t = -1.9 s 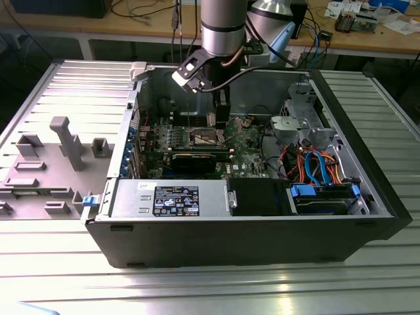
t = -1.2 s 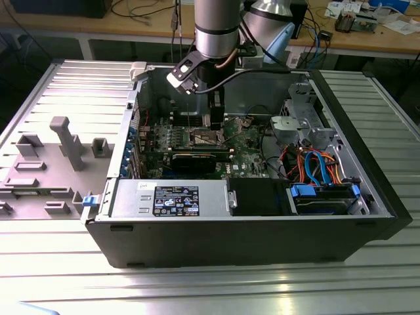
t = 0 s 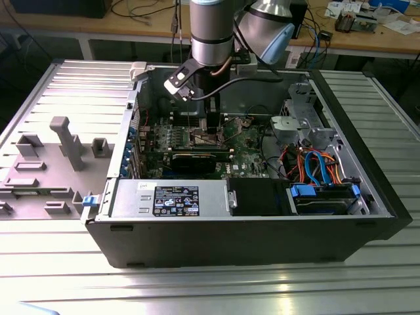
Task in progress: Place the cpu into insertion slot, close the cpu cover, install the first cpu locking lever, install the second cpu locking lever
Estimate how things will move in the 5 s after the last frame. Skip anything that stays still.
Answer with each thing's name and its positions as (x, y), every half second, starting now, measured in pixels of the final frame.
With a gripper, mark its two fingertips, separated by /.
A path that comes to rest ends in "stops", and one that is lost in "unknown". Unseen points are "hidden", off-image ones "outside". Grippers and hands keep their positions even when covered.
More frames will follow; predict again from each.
silver CPU chip: (211, 130) (210, 131) (210, 132) (209, 133) (208, 134) (207, 134) stops
gripper: (211, 133)/(210, 120) (210, 135)/(209, 122) (210, 136)/(209, 123) (209, 136)/(208, 124) (208, 137)/(207, 125) (207, 138)/(206, 125) (206, 138)/(205, 126) (206, 140)/(205, 128) stops

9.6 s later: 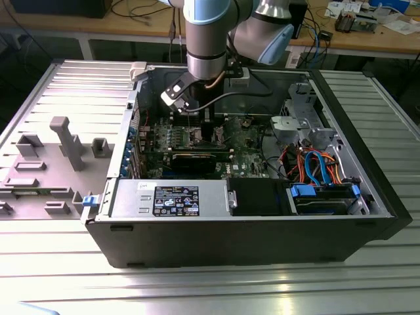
gripper: (206, 142)/(206, 127) (207, 139)/(206, 125) (206, 136)/(206, 130) (206, 134)/(206, 132) stops

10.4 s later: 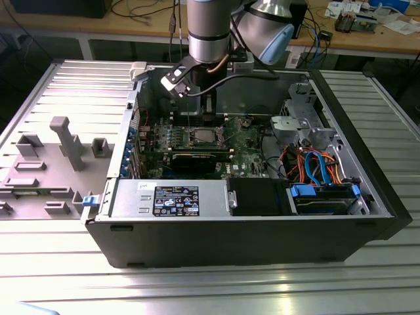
gripper: (208, 126)/(208, 125) (208, 125)/(208, 125) (208, 124)/(208, 124) (208, 123)/(208, 123) (208, 123)/(208, 123) (208, 122)/(208, 121) (208, 121)/(208, 120) (208, 119)/(208, 119) (208, 118)/(208, 117) stops

